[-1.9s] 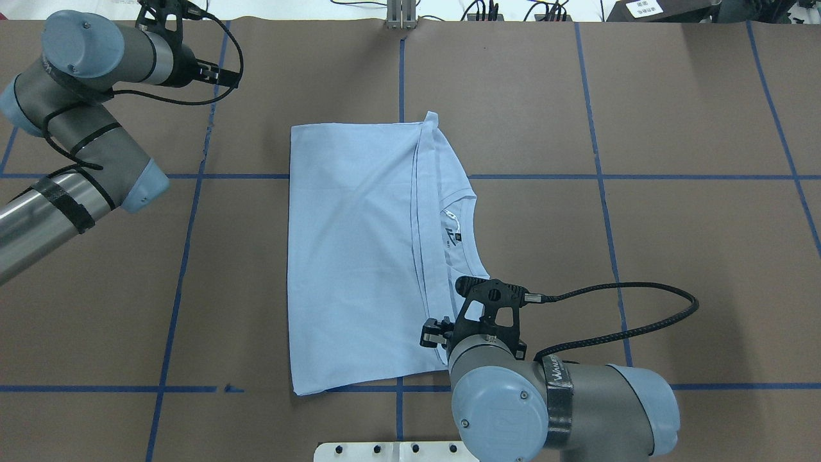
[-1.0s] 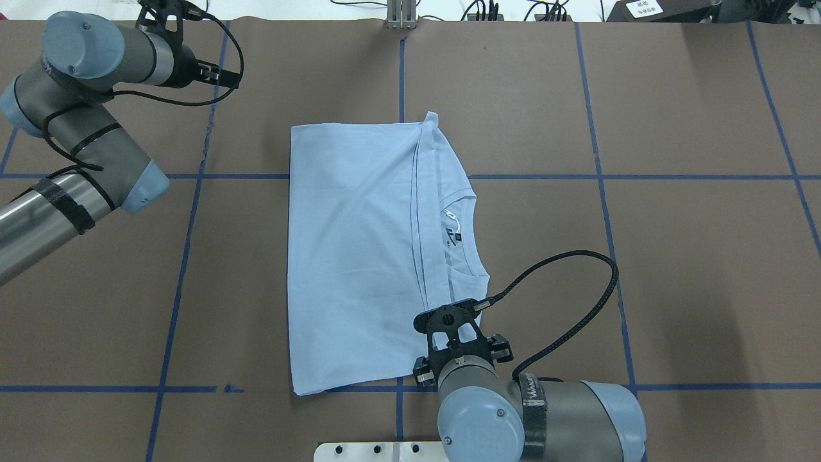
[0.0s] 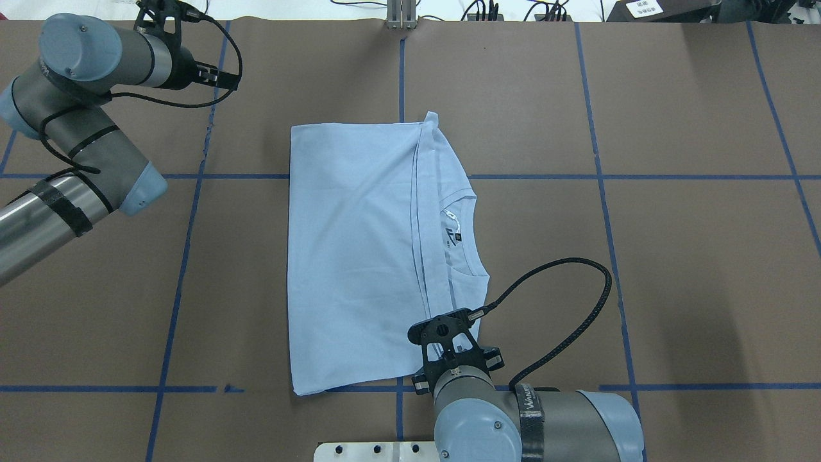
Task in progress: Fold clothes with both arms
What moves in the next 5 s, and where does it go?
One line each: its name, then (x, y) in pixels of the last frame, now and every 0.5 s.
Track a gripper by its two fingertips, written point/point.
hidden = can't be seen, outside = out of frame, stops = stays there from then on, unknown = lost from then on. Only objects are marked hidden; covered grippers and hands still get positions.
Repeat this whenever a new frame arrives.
light blue T-shirt: (378, 254) (378, 254) (378, 254) (382, 256) (390, 262) stops
robot's right gripper: (444, 357)/(461, 351) (446, 356)/(453, 354) (445, 354)/(445, 354) (466, 349)/(466, 349) (499, 365)/(500, 365) (483, 375)/(504, 376) (461, 340)/(511, 335) (455, 328)/(496, 322) (455, 329)/(482, 325) (463, 327)/(468, 326) (465, 323)/(465, 323)

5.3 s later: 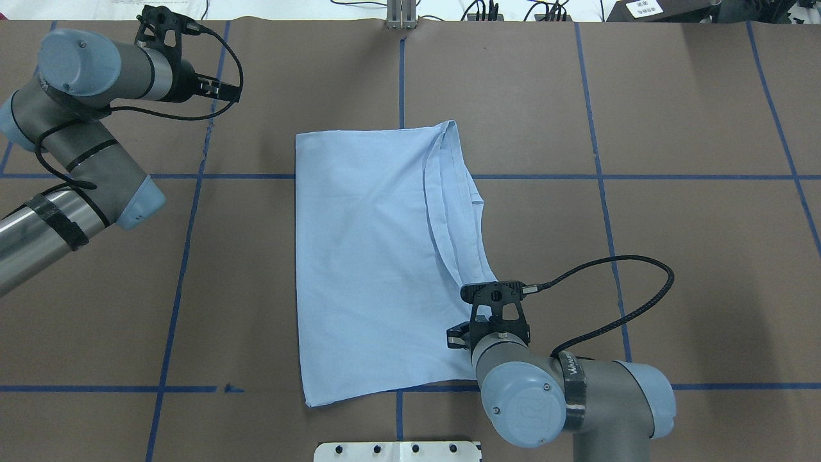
robot's left gripper: (198, 80)/(239, 93) (199, 81)/(240, 94) (203, 82)/(244, 93) (215, 144)/(255, 145) (249, 275)/(292, 267) (296, 360)/(332, 345) (306, 386)/(339, 373) (309, 400)/(342, 388) (318, 399)/(343, 389) (332, 391)/(334, 390) (334, 389)/(335, 389)
robot's right gripper: (479, 322)/(479, 322) (497, 335)/(499, 335) (472, 325)/(503, 328) (469, 294)/(515, 309) (478, 277)/(520, 299) (478, 274)/(520, 296) (479, 273)/(520, 296) (479, 274)/(521, 296) (479, 274)/(520, 297) (474, 287)/(513, 314) (460, 339)/(496, 369)

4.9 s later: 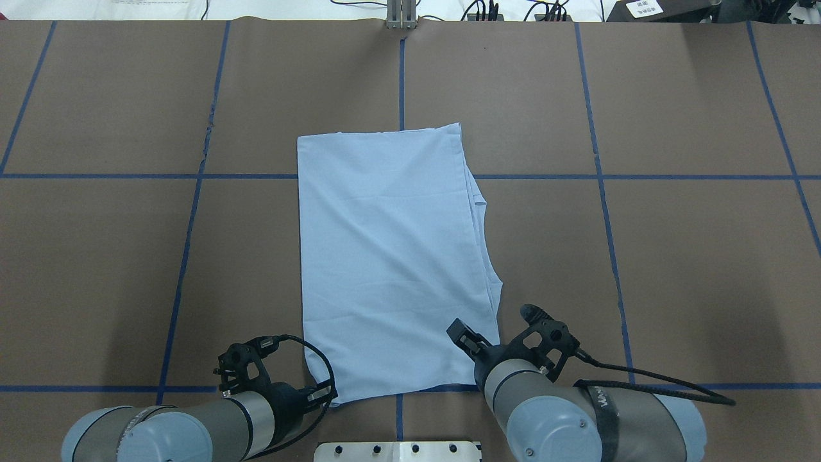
light blue T-shirt: (395, 267) (395, 267) (395, 267) (395, 267) (395, 266) (395, 267) (394, 287) (390, 307) (389, 274) (389, 271) (390, 266)
robot's left gripper: (334, 389)/(335, 389) (334, 389)/(335, 389) (334, 388)/(335, 388) (334, 388)/(335, 387) (335, 387)/(336, 387) (337, 384)/(338, 384) (322, 400)/(324, 399) (317, 384)/(319, 384) (318, 291)/(319, 291) (315, 246)/(316, 246) (312, 223)/(313, 222)
robot's right gripper: (461, 329)/(497, 359) (460, 360)/(497, 390) (458, 354)/(490, 382) (456, 349)/(481, 370) (463, 352)/(470, 358) (460, 346)/(462, 348) (473, 353)/(476, 355) (470, 335)/(473, 338) (457, 266)/(459, 269) (441, 234)/(444, 236) (439, 218)/(441, 220)

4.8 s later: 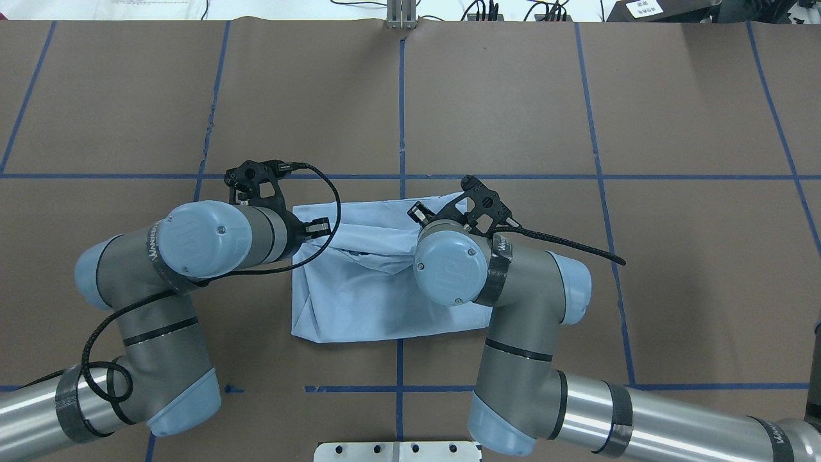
light blue T-shirt: (389, 269) (391, 262) (394, 257) (397, 252) (399, 248) stops
robot's left gripper: (311, 232)/(312, 232) (316, 215)/(317, 215) (314, 213)/(315, 213) (311, 213)/(313, 212) (293, 206)/(327, 204) (285, 202)/(332, 201) (284, 202)/(332, 201) (284, 203)/(331, 201) (289, 215)/(335, 215) (311, 221)/(352, 218) (325, 208)/(342, 205)
robot's right gripper: (439, 226)/(441, 228) (441, 208)/(444, 210) (439, 201)/(442, 203) (446, 193)/(449, 194) (426, 189)/(450, 198) (402, 228)/(448, 234) (421, 210)/(466, 213) (464, 151)/(507, 153) (493, 104)/(539, 107) stops

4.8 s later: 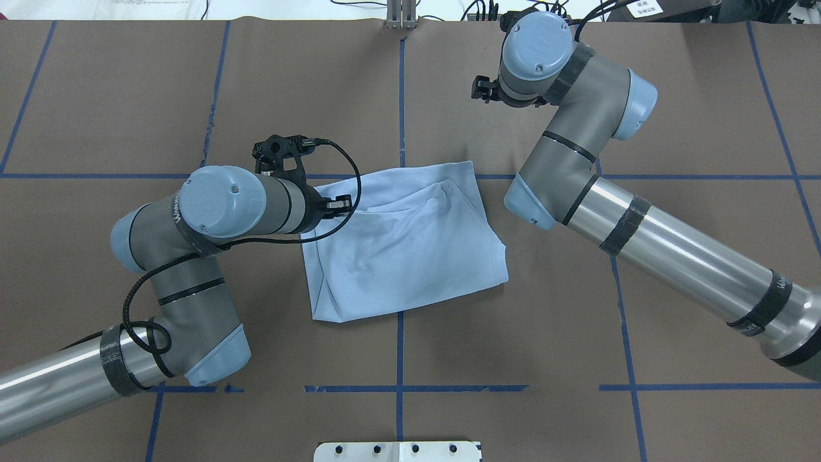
light blue T-shirt: (400, 243) (400, 243) (400, 243) (400, 243) (400, 243) (388, 235) stops
robot's left gripper: (325, 212)/(346, 209) (323, 207)/(341, 204) (319, 206)/(341, 202) (324, 211)/(344, 207) (331, 205)/(332, 205) (310, 183)/(310, 183) (293, 174)/(314, 170) (244, 151)/(289, 153) (98, 118)/(149, 137) outside outside
robot's right gripper: (489, 100)/(534, 103) (487, 102)/(532, 106) (485, 106)/(530, 110) (484, 110)/(529, 113) (482, 113)/(527, 116) (481, 114)/(526, 117) (480, 114)/(525, 116) (513, 105)/(559, 103) (665, 88)/(711, 77) outside outside

